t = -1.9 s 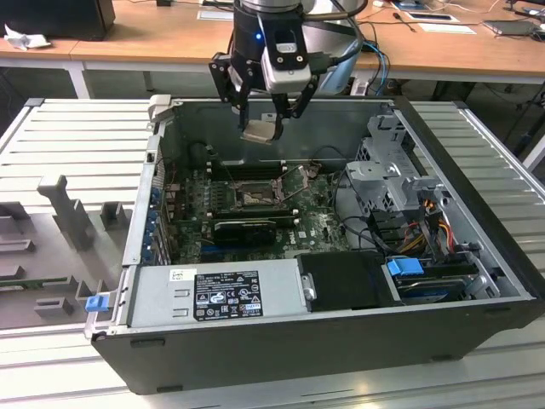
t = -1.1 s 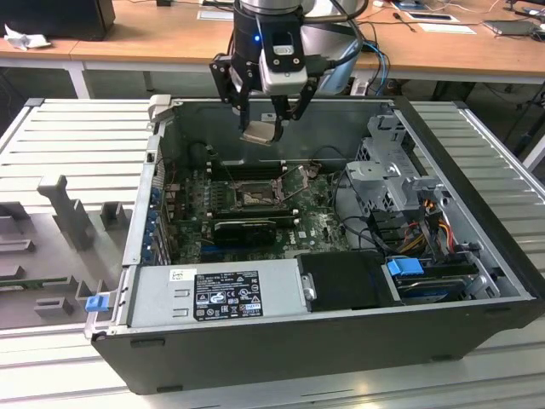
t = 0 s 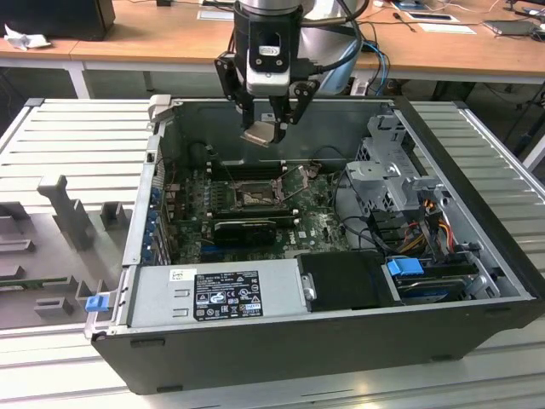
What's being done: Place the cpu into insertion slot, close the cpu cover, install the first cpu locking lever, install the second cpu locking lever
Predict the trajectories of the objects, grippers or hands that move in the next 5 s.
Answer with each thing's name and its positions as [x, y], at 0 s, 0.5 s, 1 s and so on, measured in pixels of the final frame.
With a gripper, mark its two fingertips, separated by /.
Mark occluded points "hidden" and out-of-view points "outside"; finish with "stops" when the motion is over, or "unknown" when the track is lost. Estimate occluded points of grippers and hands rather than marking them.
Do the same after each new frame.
silver cpu chip: [261, 134] [261, 134] [262, 135] [262, 135] [263, 137] [263, 139] [263, 141] [264, 142] stops
gripper: [277, 141]/[250, 130] [277, 142]/[252, 130] [277, 143]/[254, 130] [277, 146]/[256, 131] [276, 147]/[258, 132] [276, 150]/[258, 135] [276, 152]/[259, 136] [275, 153]/[260, 136] stops

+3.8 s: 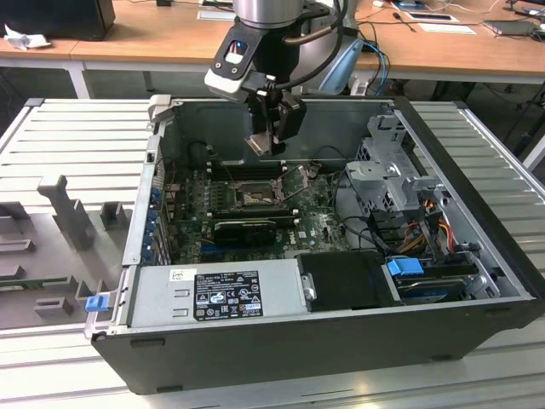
silver cpu chip: [264, 142] [264, 144] [264, 145] [265, 146] [265, 147] [265, 149] [266, 150] [267, 151] [267, 152] [266, 155] [266, 158]
gripper: [275, 154]/[261, 137] [275, 155]/[261, 138] [275, 157]/[262, 139] [274, 157]/[263, 140] [274, 159]/[263, 141] [274, 160]/[263, 142] [273, 162]/[265, 143] [272, 163]/[266, 144] [272, 165]/[266, 146] [272, 166]/[266, 148] [272, 170]/[266, 151]

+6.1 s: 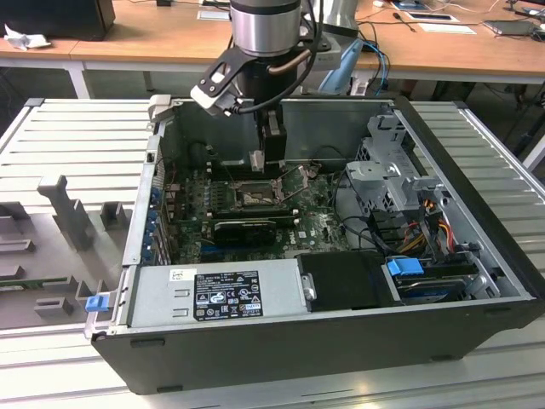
silver cpu chip: [266, 160] [266, 162] [266, 164] [266, 166] [266, 166] [265, 168] [264, 169] [263, 170] stops
gripper: [271, 173]/[267, 154] [270, 175]/[266, 156] [270, 177]/[266, 158] [270, 178]/[266, 159] [270, 179]/[266, 160] [270, 180]/[266, 161] [269, 182]/[265, 163] [268, 182]/[264, 163] stops

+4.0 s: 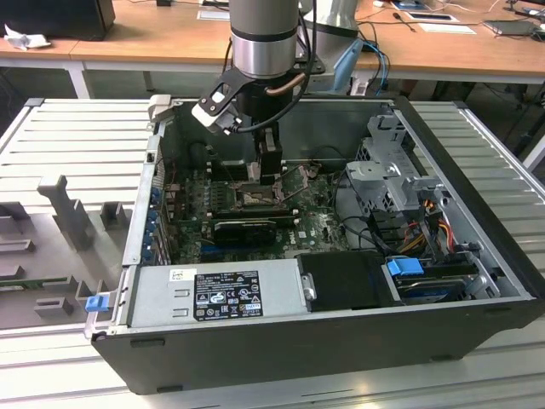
silver cpu chip: [262, 171] [262, 173] [262, 174] [262, 176] [261, 177] [261, 179] [261, 181] [260, 182] [260, 182] stops
gripper: [267, 184]/[263, 165] [266, 186]/[263, 167] [266, 186]/[263, 167] [266, 188]/[262, 169] [265, 190]/[262, 171] [265, 192]/[262, 173] [264, 193]/[262, 175] [264, 193]/[261, 175] [263, 195]/[260, 177] stops

